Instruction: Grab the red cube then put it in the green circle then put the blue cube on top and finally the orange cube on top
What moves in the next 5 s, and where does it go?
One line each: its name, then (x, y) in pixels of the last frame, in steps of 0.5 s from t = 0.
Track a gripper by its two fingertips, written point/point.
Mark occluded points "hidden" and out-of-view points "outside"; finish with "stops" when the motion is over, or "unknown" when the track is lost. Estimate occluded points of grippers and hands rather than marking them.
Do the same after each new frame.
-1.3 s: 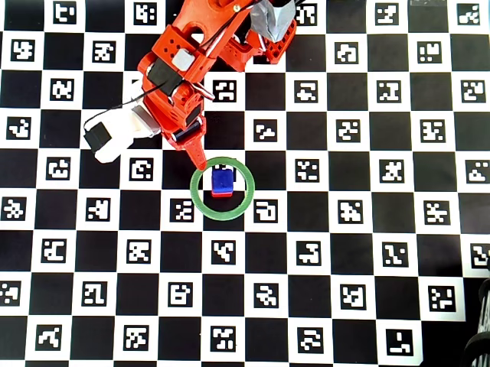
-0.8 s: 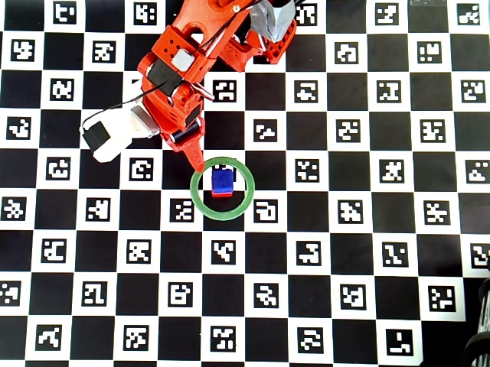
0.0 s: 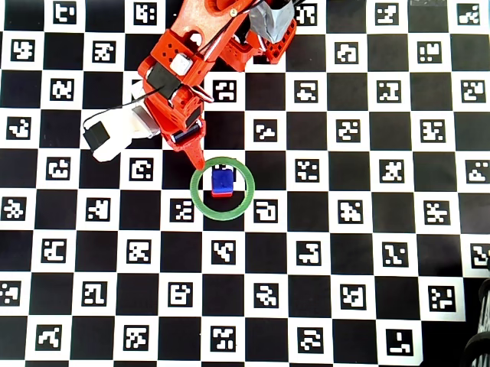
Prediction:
red robot gripper: (201, 168)/(181, 137) (195, 164)/(179, 138) (189, 161)/(178, 139) (183, 157)/(176, 141) (214, 180)/(214, 161) (221, 190)/(222, 171) (230, 195)/(230, 175) (228, 196)/(228, 173) (226, 197)/(226, 171) (225, 199)/(224, 170) (226, 207)/(224, 169)

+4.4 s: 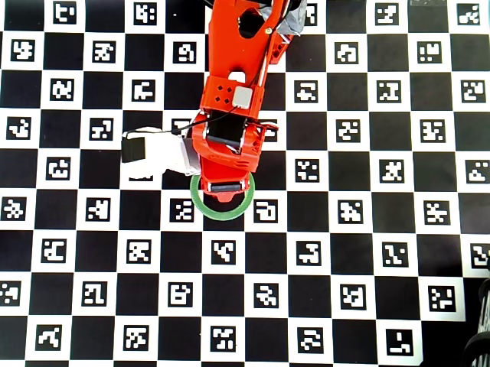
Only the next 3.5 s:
red robot gripper: (224, 198)/(224, 170) (225, 205)/(224, 169) (226, 217)/(224, 166) (256, 142)/(251, 130) (255, 144)/(247, 142) (255, 131)/(248, 131) stops

